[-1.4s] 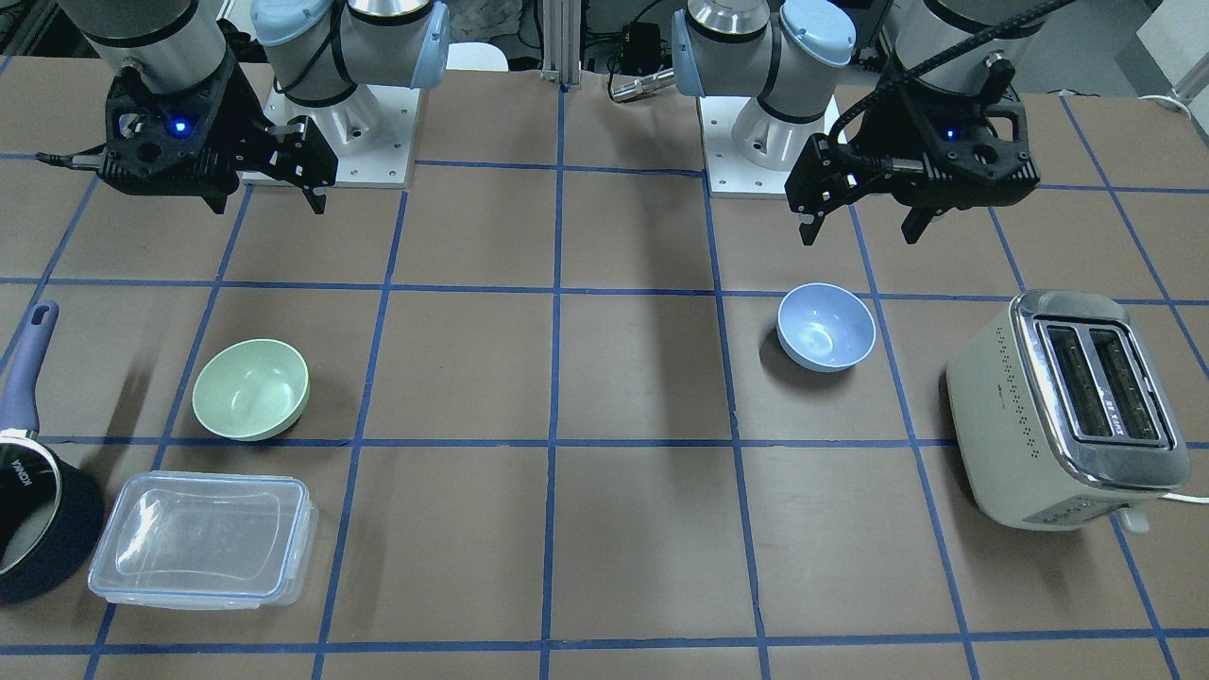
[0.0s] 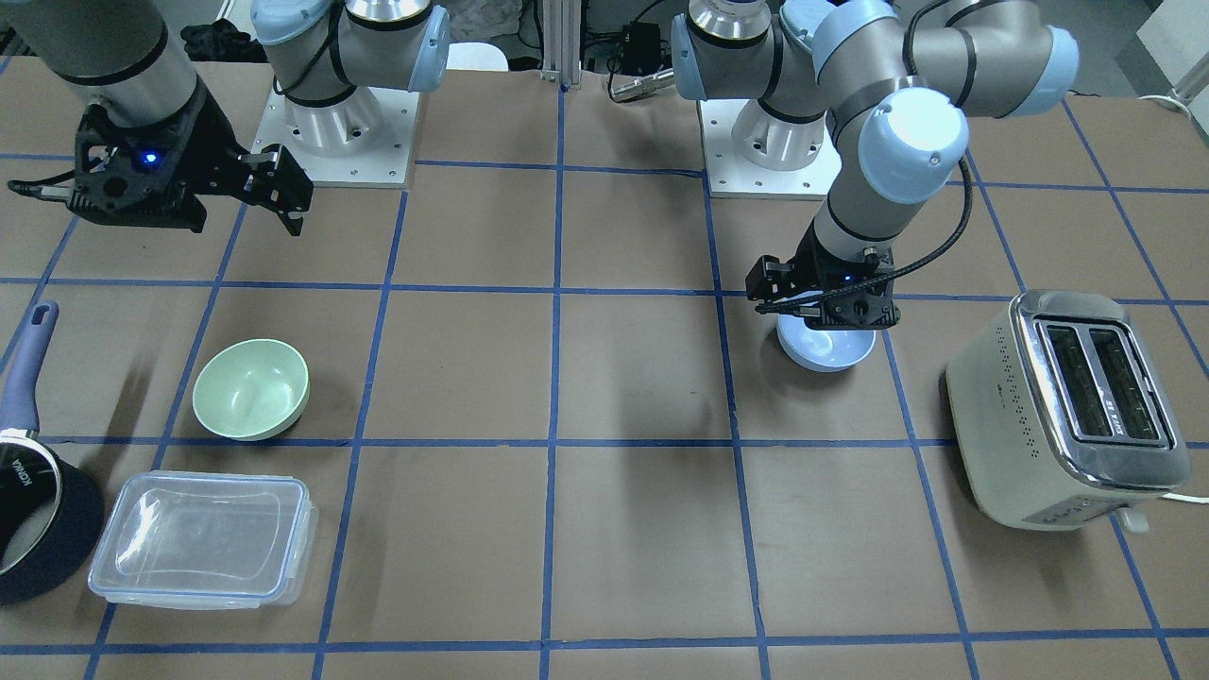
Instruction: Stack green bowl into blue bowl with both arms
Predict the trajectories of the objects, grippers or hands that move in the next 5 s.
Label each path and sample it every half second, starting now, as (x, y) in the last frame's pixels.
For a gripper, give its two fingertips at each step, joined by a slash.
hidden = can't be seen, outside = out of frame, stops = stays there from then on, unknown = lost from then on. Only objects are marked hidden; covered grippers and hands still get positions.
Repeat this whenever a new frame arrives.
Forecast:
green bowl: (251, 389) (251, 389) (251, 389) (251, 389) (251, 389) (251, 389) (276, 388) (313, 386) (350, 384) (449, 383) (542, 388)
blue bowl: (826, 327) (826, 327) (826, 327) (786, 341) (700, 371) (615, 401) (585, 415) (584, 421) stops
robot's left gripper: (832, 306)/(764, 307) (806, 316)/(746, 319) (795, 325)/(759, 327) (767, 336)/(764, 336) (650, 350)/(647, 351) (544, 398)/(541, 398) (537, 425)/(532, 425) (548, 416)/(509, 417) (651, 384)/(569, 381) (867, 324)/(774, 321) (912, 237)/(818, 237)
robot's right gripper: (294, 232)/(205, 229) (220, 305)/(138, 303) (218, 362)/(142, 365) (216, 385)/(144, 390) (239, 384)/(174, 391) (242, 389)/(200, 394) (215, 391)/(209, 392) (185, 386)/(180, 387) (253, 393)/(248, 394) (420, 390)/(416, 390) (513, 390)/(509, 390)

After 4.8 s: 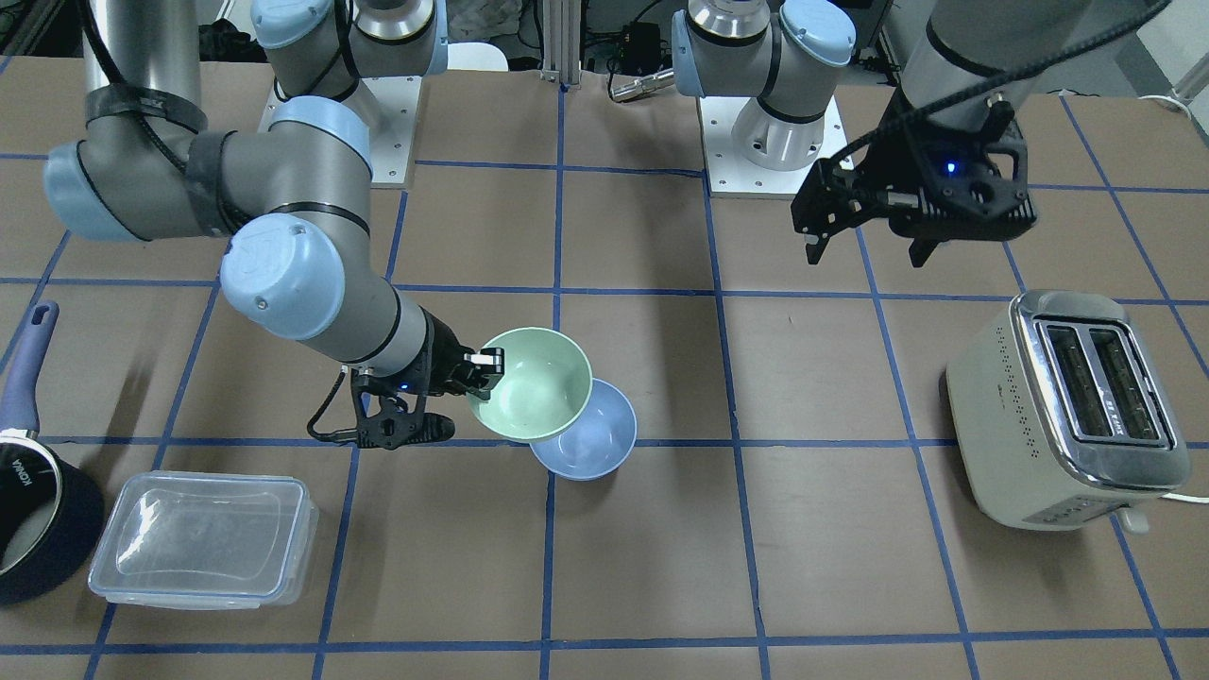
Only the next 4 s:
green bowl: (531, 383) (556, 395) (580, 406) (579, 413) (579, 420) stops
robot's right gripper: (484, 389)/(480, 390) (533, 400)/(529, 401) (537, 408)/(532, 408) (538, 411)/(534, 412) (548, 420)/(513, 423) (501, 394)/(426, 395) (373, 286)/(288, 275) (340, 218)/(250, 203) (336, 212)/(246, 197)

